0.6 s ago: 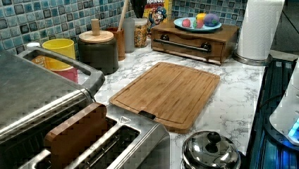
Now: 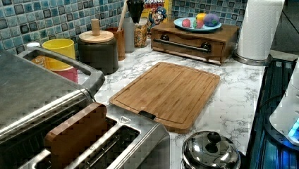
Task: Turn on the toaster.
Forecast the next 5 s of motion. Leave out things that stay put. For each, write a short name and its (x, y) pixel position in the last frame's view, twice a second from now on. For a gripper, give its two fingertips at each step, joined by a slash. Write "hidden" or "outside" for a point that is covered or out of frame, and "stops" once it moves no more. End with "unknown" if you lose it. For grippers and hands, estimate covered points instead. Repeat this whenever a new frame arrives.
brown wooden toast slice: (77, 137) (77, 137) (77, 137) (77, 137) (77, 137) (77, 137) (78, 139) (76, 143) (78, 148) (79, 152) (81, 154)
black robot gripper: (135, 23)/(138, 22) (144, 45)/(147, 44) (153, 68)/(156, 66) (159, 80)/(161, 79) (163, 86)/(165, 84) (159, 100)/(161, 98) (149, 121)/(152, 118) (149, 128)/(152, 125) (148, 133)/(151, 130) (147, 137)/(150, 134) (147, 139)/(149, 136)

